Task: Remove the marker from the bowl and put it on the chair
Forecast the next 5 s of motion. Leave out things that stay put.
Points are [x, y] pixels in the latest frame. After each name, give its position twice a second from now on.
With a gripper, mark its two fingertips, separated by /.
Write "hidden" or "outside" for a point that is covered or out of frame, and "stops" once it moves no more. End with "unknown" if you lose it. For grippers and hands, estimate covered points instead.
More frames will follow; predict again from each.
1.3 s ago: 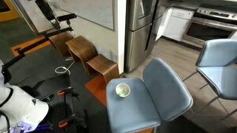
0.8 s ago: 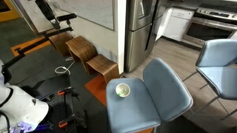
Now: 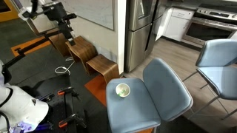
gripper: [74, 44]/[71, 38] [88, 59]/[84, 52] [95, 69]/[91, 62] [104, 80]/[97, 73] [114, 87]/[106, 81] [120, 91]/[112, 85] [124, 92]/[116, 87] [125, 95]/[118, 89] [124, 95]/[119, 92] [123, 94]/[122, 93] [126, 93]/[124, 92]

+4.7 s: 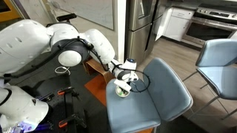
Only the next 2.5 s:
green and white marker: [123, 91] [125, 93] [127, 98] [126, 99] [125, 99] [123, 99]
gripper: [124, 93]/[123, 92] [126, 95]/[124, 94] [128, 101]/[126, 99] [134, 102]/[131, 100] [134, 101]/[126, 95] [125, 91]/[116, 85]

